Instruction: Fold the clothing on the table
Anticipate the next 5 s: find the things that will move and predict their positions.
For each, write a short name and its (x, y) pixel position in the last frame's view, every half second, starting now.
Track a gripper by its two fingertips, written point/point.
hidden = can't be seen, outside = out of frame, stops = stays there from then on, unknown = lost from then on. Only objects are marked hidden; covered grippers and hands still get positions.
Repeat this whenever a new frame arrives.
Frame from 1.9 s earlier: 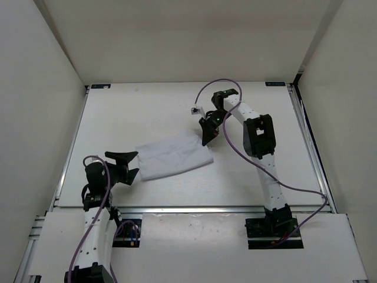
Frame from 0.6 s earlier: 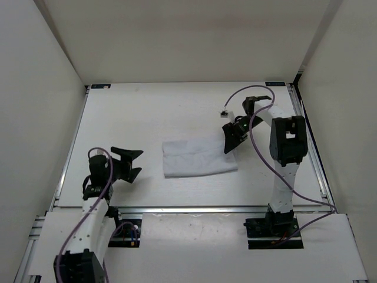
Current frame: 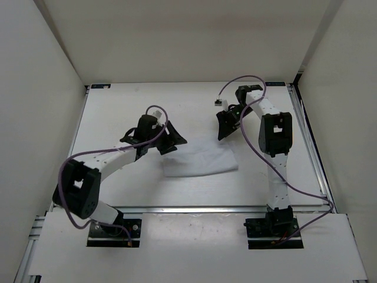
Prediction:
white folded cloth: (200, 157) (200, 157) (200, 157) (197, 155) (196, 150) (196, 150) (196, 150) (196, 150) (196, 149) (199, 152) (202, 154)
robot's left gripper: (177, 148)/(186, 141) (184, 156)/(187, 154) (186, 164)/(186, 164) (189, 171)/(189, 171) (207, 168)/(207, 168) (186, 154)/(186, 154) (166, 158)/(166, 158) (172, 161)/(172, 161) (179, 168)/(179, 168) (200, 177)/(200, 177) (175, 175)/(185, 175)
robot's right gripper: (219, 140)/(224, 137) (214, 143)/(214, 143) (219, 149)/(219, 149) (214, 144)/(214, 144) (208, 121)/(208, 121) (215, 137)/(215, 137) (216, 135)/(216, 135) (218, 140)/(218, 140) (212, 134)/(212, 134) (202, 133)/(204, 132) (221, 158)/(229, 159)

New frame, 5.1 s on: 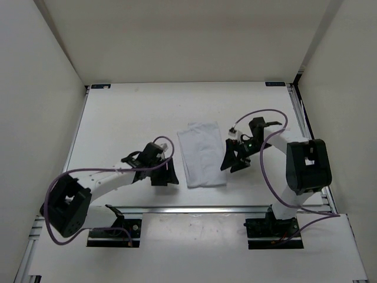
white folded cloth: (203, 154) (203, 154) (204, 154) (204, 155) (204, 158) (204, 160) (203, 155) (201, 147) (200, 140) (198, 135) (193, 135)
robot's left gripper: (168, 184)/(179, 182) (181, 190)/(191, 184) (188, 181)/(199, 174) (197, 179)/(197, 179) (198, 176)/(198, 176) (194, 177)/(195, 176) (193, 162)/(193, 162) (192, 141)/(193, 140) (195, 132)/(195, 131) (180, 134)/(180, 133) (167, 108)/(166, 93)
robot's right gripper: (221, 168)/(230, 171) (224, 178)/(235, 182) (220, 179)/(231, 183) (224, 180)/(227, 180) (227, 177)/(227, 177) (228, 175)/(228, 175) (225, 157)/(225, 157) (220, 130)/(220, 130) (216, 120)/(216, 120) (201, 118)/(208, 118) (201, 115)/(207, 113)

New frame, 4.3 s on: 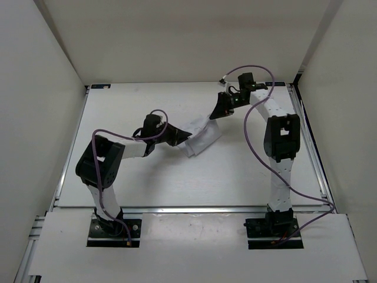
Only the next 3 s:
white folded cloth: (199, 135) (194, 135) (190, 135) (185, 136) stops
robot's left gripper: (191, 135)/(191, 134) (166, 116)/(164, 100) (193, 117)/(201, 108) (198, 131)/(198, 131) (193, 125)/(193, 125) (188, 121)/(188, 121) (163, 101)/(178, 94)
robot's right gripper: (210, 118)/(211, 118) (198, 113)/(205, 111) (217, 117)/(217, 117) (241, 108)/(241, 108) (243, 113)/(243, 113) (243, 117)/(243, 117) (238, 120)/(248, 120)

